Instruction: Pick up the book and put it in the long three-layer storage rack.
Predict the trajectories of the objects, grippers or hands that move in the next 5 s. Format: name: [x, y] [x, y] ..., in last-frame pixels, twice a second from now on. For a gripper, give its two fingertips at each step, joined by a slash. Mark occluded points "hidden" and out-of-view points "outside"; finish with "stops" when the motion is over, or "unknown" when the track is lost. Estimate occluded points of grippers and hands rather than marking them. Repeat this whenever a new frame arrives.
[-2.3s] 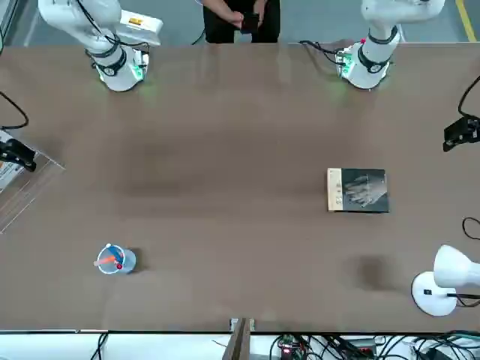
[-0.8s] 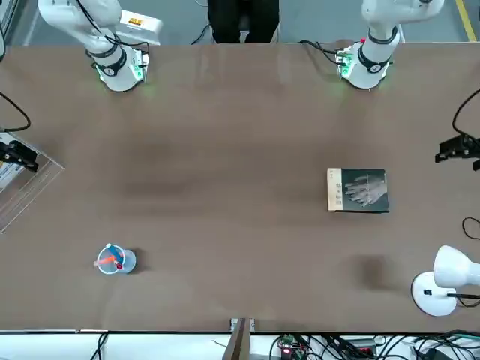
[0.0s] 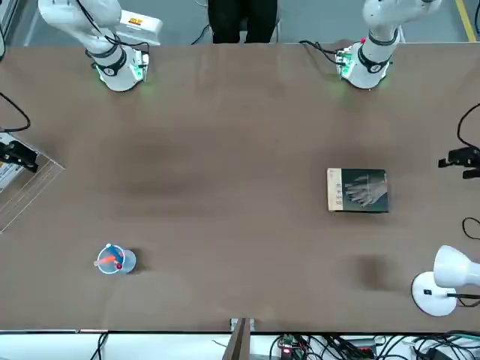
right gripper: [439, 166]/[463, 177] [426, 173]/[443, 184] [413, 179]/[425, 188] [405, 184]/[413, 191] [401, 188]/[406, 195] [401, 193]/[405, 200] [393, 195]/[397, 202] [389, 196]/[394, 202] [386, 197]/[391, 203] [382, 197]/[388, 203] [381, 197]/[387, 203]

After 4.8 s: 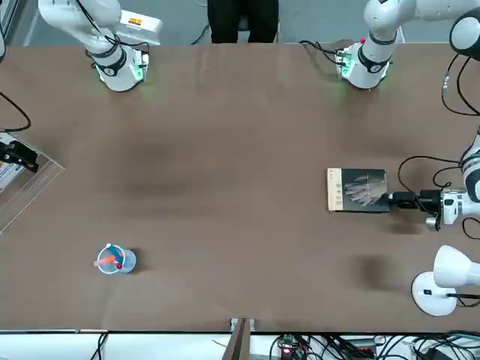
right gripper: [382, 197]/[388, 203] [380, 197]/[386, 203] [379, 197]/[385, 203] [379, 197]/[385, 203] [378, 197]/[384, 203] [377, 197]/[383, 203] [376, 197]/[382, 203] [376, 197]/[381, 203] [375, 198]/[379, 202] stops

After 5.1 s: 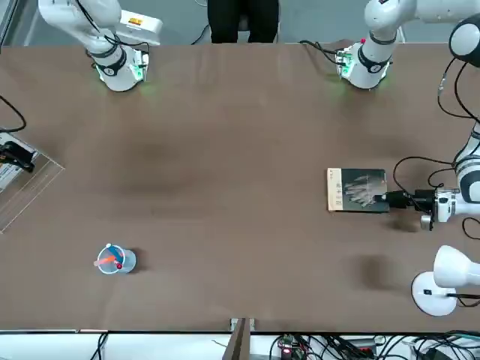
dark green book with cream band: [358, 191] [356, 188] [357, 186] [355, 183] [345, 179] [325, 175] [297, 177] [269, 178] [231, 182] [204, 183] [195, 183]
left gripper: [32, 172]/[1, 161] [32, 172]/[1, 161] [32, 171]/[1, 160] [29, 163]/[1, 152] [26, 148]/[0, 137] [27, 144]/[1, 133] [33, 147]/[3, 135] [39, 149]/[5, 138] [57, 156]/[21, 155] [68, 153]/[42, 154] [66, 153]/[51, 157]
right gripper: [373, 198]/[376, 200] [374, 195]/[375, 197] [375, 193]/[377, 195] [374, 190]/[376, 193] [365, 189]/[367, 192] [346, 187]/[347, 191] [318, 188]/[320, 191] [291, 189]/[293, 192] [253, 190]/[254, 193] [227, 190]/[229, 193] [218, 189]/[220, 192]

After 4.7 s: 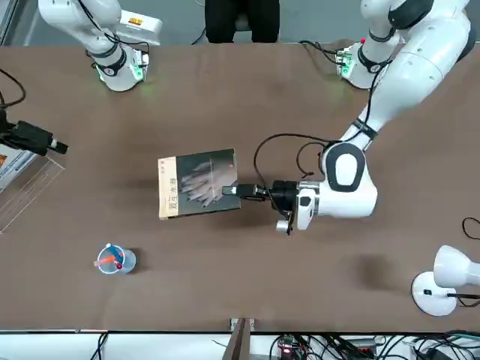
dark green book with cream band: [199, 184] [192, 182] [178, 175] [174, 175] [172, 175] [171, 174] [171, 174] [171, 174] [171, 174] [167, 171] [167, 171]
left gripper: [67, 151]/[46, 153] [65, 154]/[55, 160] [82, 166]/[77, 176] [84, 162]/[85, 174] [73, 165]/[81, 177] [67, 175]/[80, 184] [84, 179]/[96, 187] [103, 182]/[113, 187] [121, 178]/[132, 184] [133, 174]/[141, 180] [133, 169]/[139, 176]
right gripper: [223, 190]/[224, 193] [215, 188]/[217, 191] [200, 181]/[201, 184] [196, 182]/[197, 185] [194, 181]/[196, 184] [193, 181]/[195, 184] [193, 181]/[195, 184] [193, 181]/[195, 184] [193, 181]/[195, 184] [190, 178]/[191, 182] [190, 178]/[191, 182]

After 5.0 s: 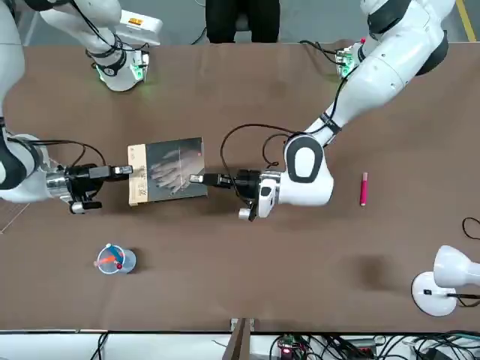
dark green book with cream band: [167, 171] [167, 171] [167, 172] [167, 172] [167, 172] [165, 173] [159, 177] [131, 184] [97, 192] [78, 192] [60, 189]
left gripper: [133, 169]/[139, 176] [139, 165]/[146, 172] [145, 164]/[149, 169] [146, 161]/[149, 165] [147, 159]/[148, 162] [144, 160]/[145, 163] [137, 164]/[138, 166] [109, 166]/[110, 169] [78, 175]/[78, 178] [49, 177]/[49, 180] [36, 175]/[36, 179]
right gripper: [190, 178]/[191, 182] [190, 178]/[191, 182] [190, 178]/[191, 182] [190, 178]/[191, 182] [189, 178]/[192, 182] [189, 179]/[195, 184] [191, 184]/[201, 190] [201, 187]/[217, 196] [213, 193]/[236, 204] [247, 202]/[275, 210] [277, 206]/[305, 211]

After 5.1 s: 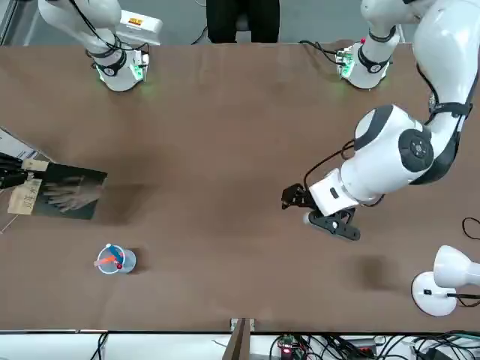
dark green book with cream band: [57, 189] [41, 184] [24, 183] [10, 180] [1, 179] [0, 178] [0, 174] [0, 165] [0, 163] stops
left gripper: [33, 175]/[33, 178] [19, 171]/[18, 175] [2, 168]/[1, 172] outside outside outside outside outside outside outside outside
right gripper: [283, 207]/[311, 211] [296, 202]/[327, 205] [325, 205]/[357, 206] [374, 207]/[406, 206] [395, 198]/[428, 196] [411, 181]/[446, 179] [422, 172]/[459, 171] [424, 167]/[463, 165] [427, 165]/[465, 163] [426, 167]/[464, 165] [425, 168]/[463, 166]

